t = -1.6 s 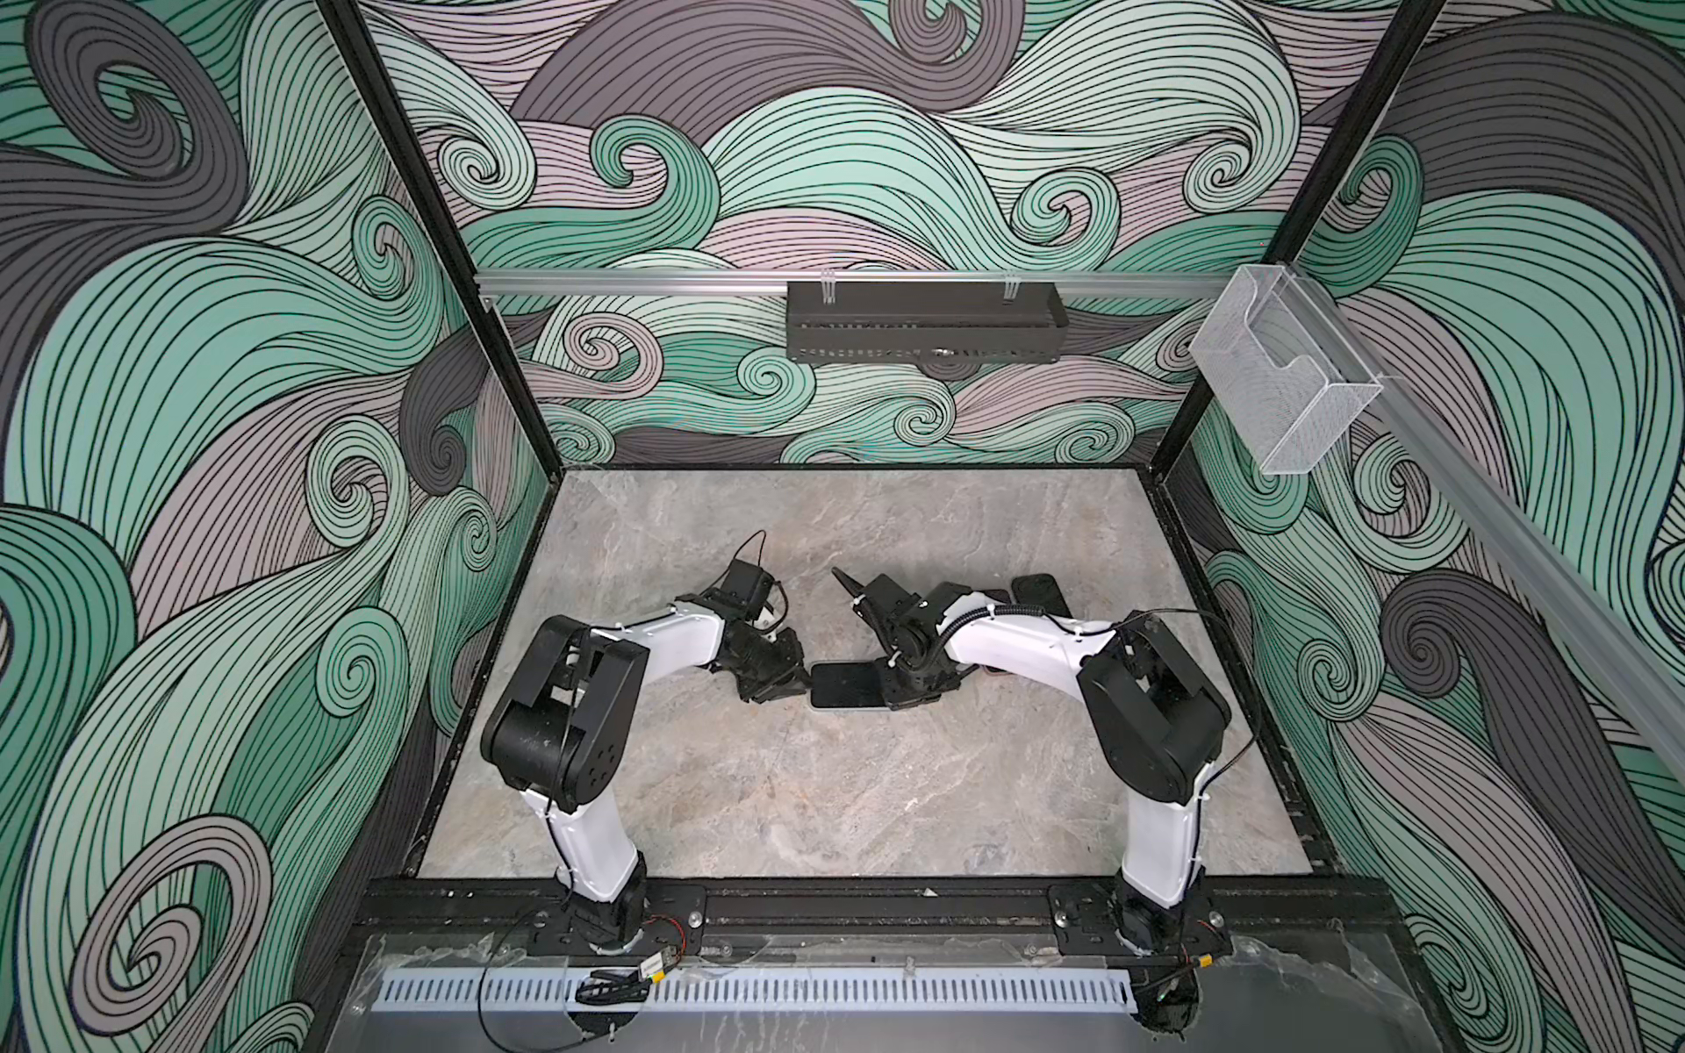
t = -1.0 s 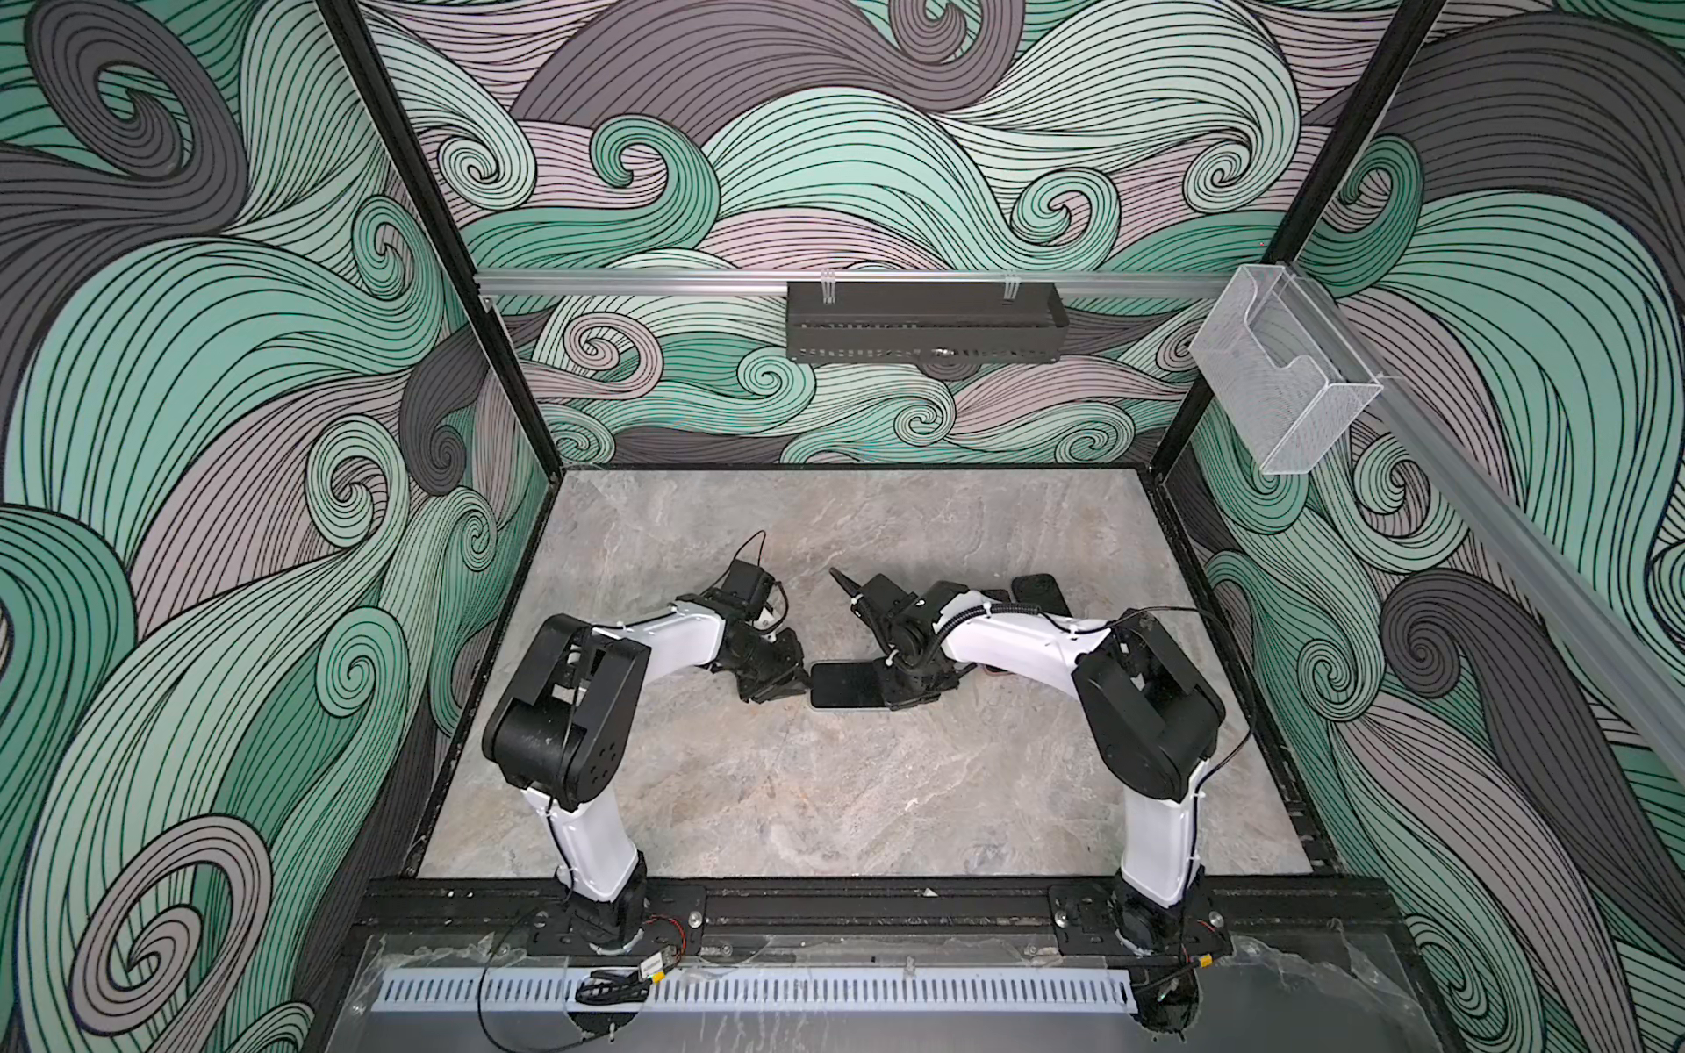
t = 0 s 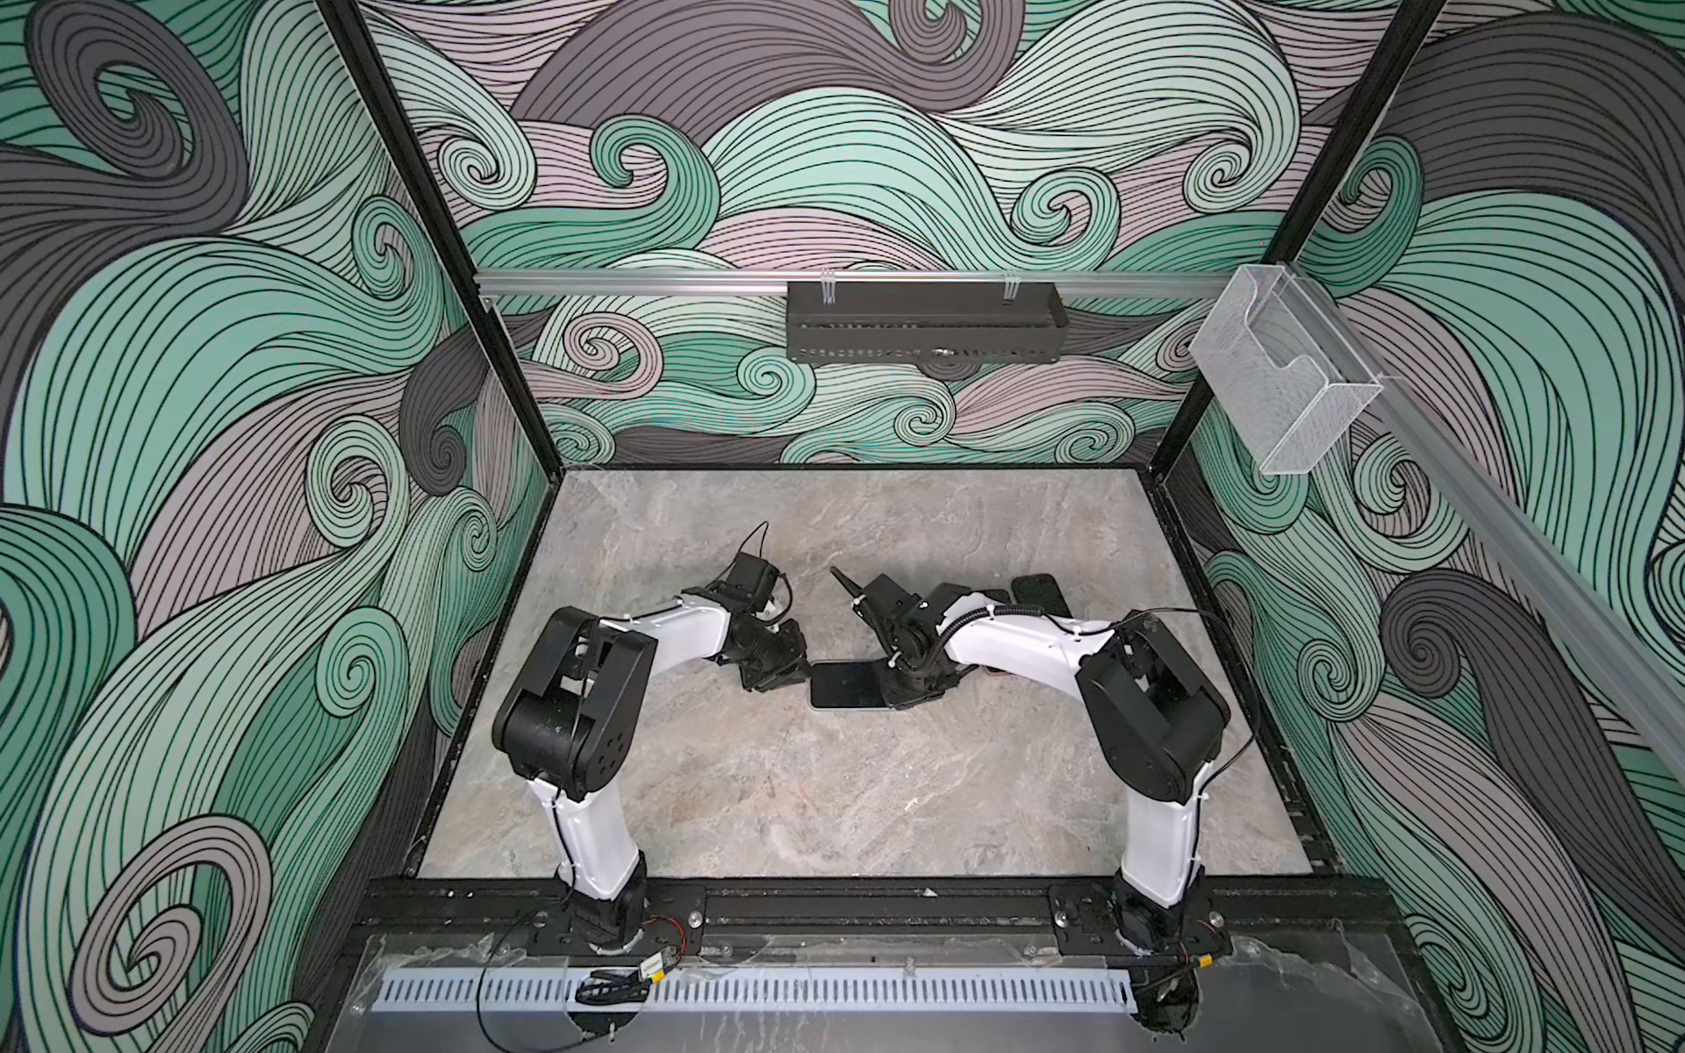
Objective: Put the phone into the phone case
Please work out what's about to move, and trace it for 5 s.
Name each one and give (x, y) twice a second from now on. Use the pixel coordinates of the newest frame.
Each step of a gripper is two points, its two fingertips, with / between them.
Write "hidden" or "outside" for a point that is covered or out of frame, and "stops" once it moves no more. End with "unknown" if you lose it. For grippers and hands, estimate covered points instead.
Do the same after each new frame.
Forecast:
robot's right gripper: (902, 702)/(915, 698) (907, 696)/(919, 692) (910, 678)/(922, 675) (903, 668)/(911, 667) (905, 670)/(909, 670) (906, 674)/(910, 673) (906, 675)/(910, 674) (883, 662)/(887, 661) (891, 668)/(904, 665) (923, 698)/(942, 693) (908, 726)/(926, 722)

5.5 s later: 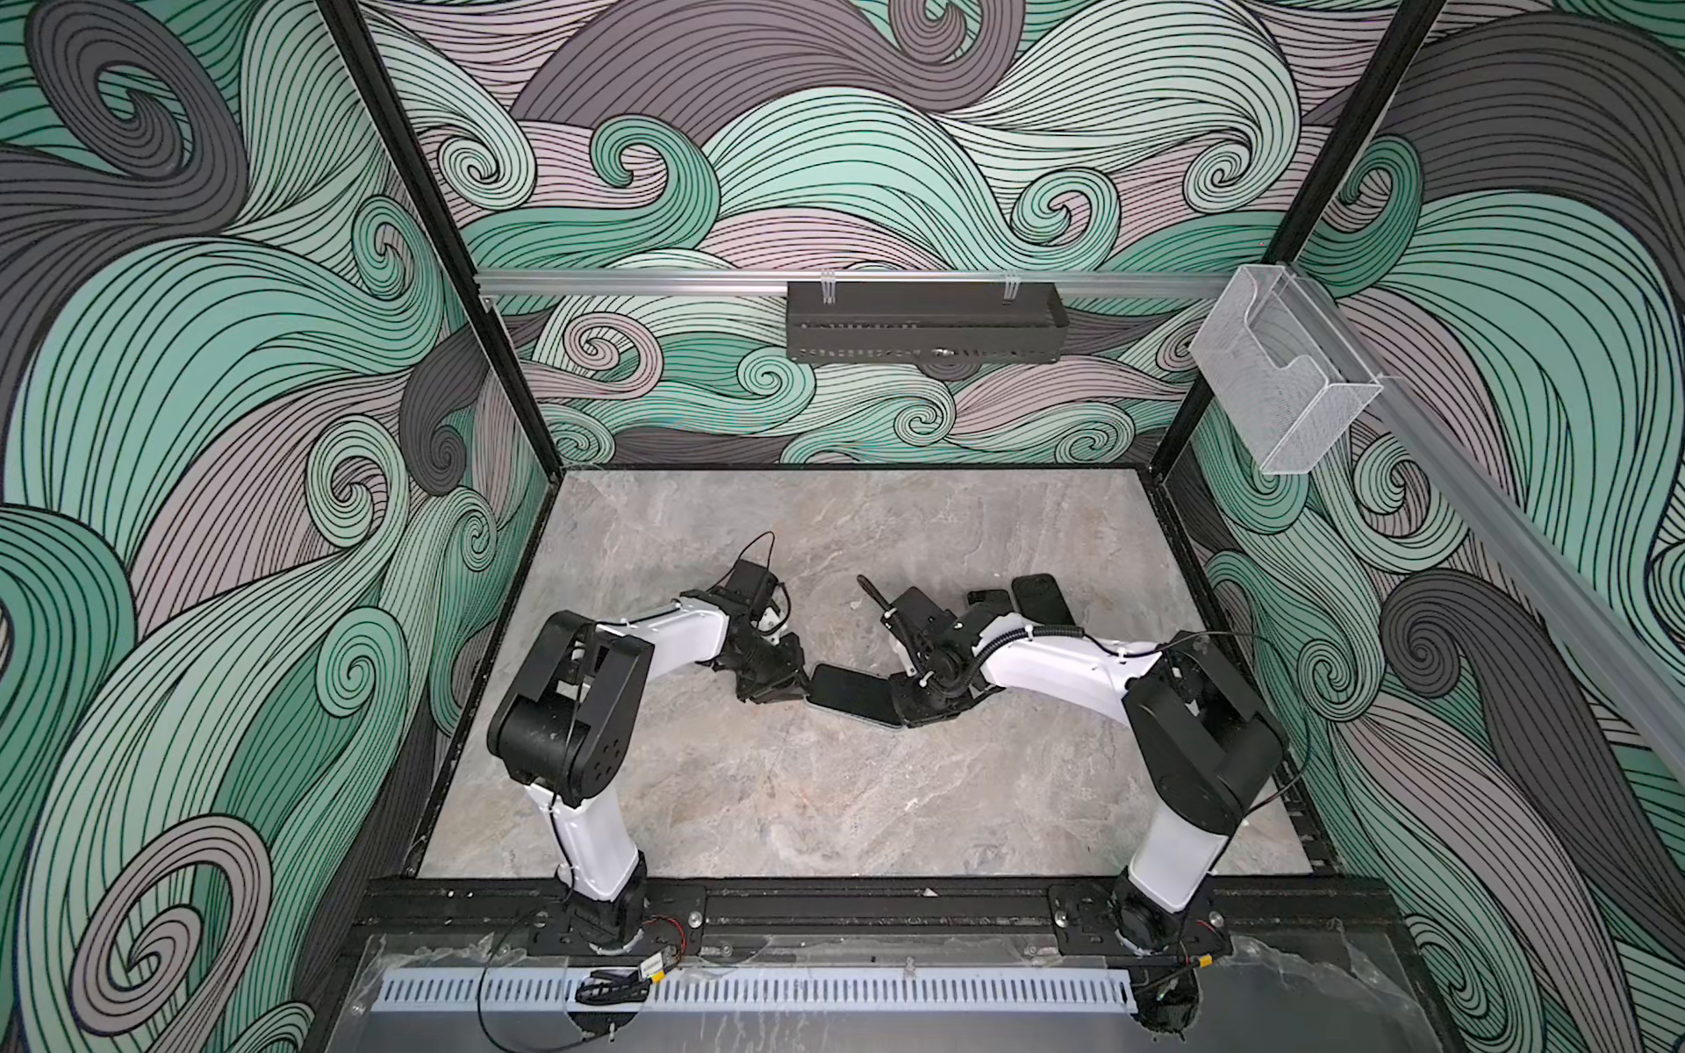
black phone: (856, 695) (856, 695) (856, 695) (856, 695) (856, 695) (856, 695) (863, 690) (925, 651) (936, 641) stops
light blue phone case: (856, 698) (856, 698) (856, 698) (856, 698) (856, 698) (856, 698) (863, 693) (925, 654) (936, 644) stops
robot's left gripper: (803, 697)/(813, 692) (804, 697)/(813, 693) (805, 697)/(814, 693) (801, 701)/(812, 695) (741, 677)/(777, 661) (689, 693)/(729, 673) (680, 695)/(720, 675) (682, 698)/(722, 680) (674, 693)/(720, 675) (632, 643)/(689, 621) (584, 646)/(644, 629)
robot's right gripper: (901, 720)/(918, 716) (896, 724)/(909, 720) (895, 723)/(913, 718) (882, 722)/(916, 716) (864, 704)/(902, 657) (856, 725)/(881, 673) (856, 712)/(880, 677) (909, 659)/(947, 642) (914, 648)/(958, 637) (916, 601)/(977, 587) (1039, 598)/(1105, 599)

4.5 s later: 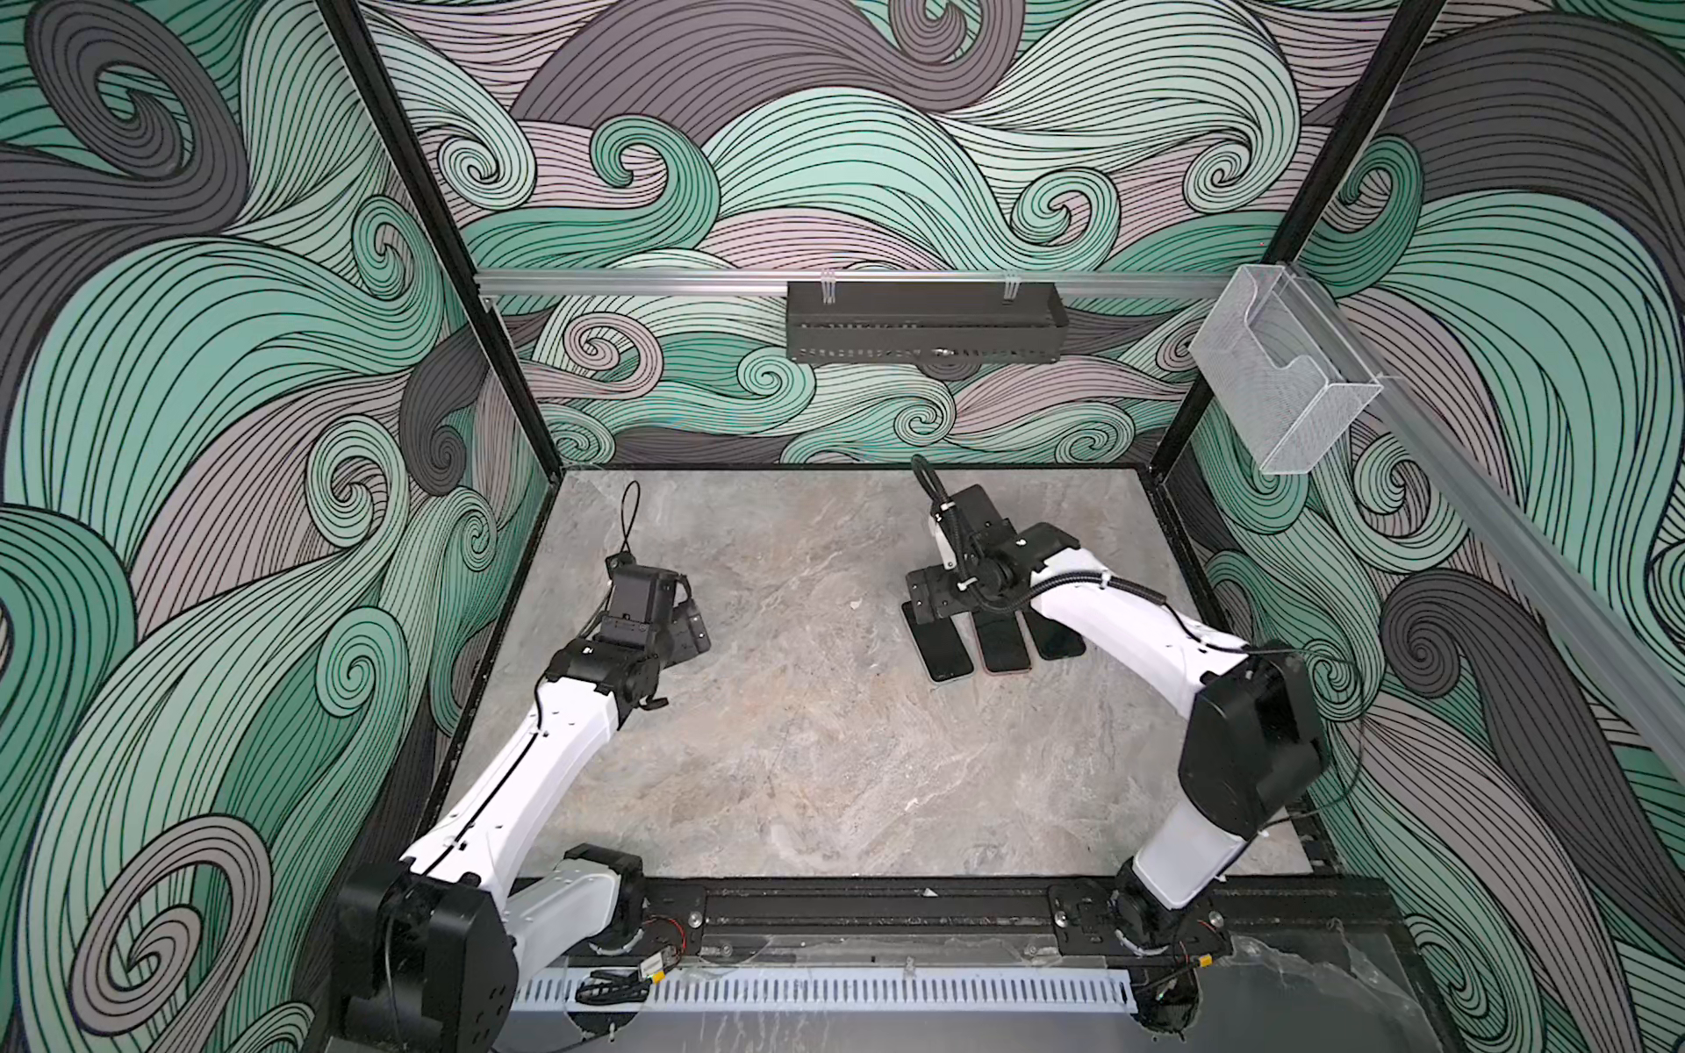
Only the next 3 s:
robot's left gripper: (632, 643)/(689, 621) (584, 646)/(644, 629) (608, 616)/(665, 605) stops
robot's right gripper: (916, 601)/(977, 587) (1039, 598)/(1105, 599) (1073, 609)/(1135, 621) (1052, 603)/(1113, 608) stops

